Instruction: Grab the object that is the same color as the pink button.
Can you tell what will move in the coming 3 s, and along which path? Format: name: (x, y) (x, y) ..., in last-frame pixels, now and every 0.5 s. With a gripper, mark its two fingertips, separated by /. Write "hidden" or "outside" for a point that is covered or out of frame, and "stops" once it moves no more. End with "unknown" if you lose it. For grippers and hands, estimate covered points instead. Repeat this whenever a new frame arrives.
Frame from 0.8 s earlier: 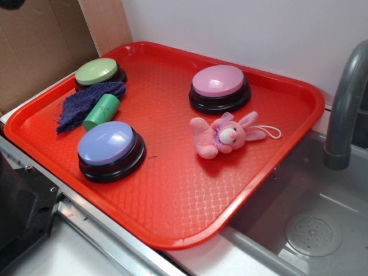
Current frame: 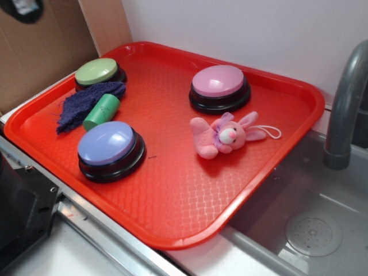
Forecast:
pink plush bunny: (225, 135) (225, 135) (225, 135) (224, 134) (211, 121) (178, 88) (145, 56)
robot's right gripper: (18, 7)/(43, 23) (122, 44)/(146, 67) (194, 100)/(216, 124) (212, 137)/(233, 158) (215, 140)/(233, 156) (197, 131)/(209, 145) (143, 66)/(154, 77)

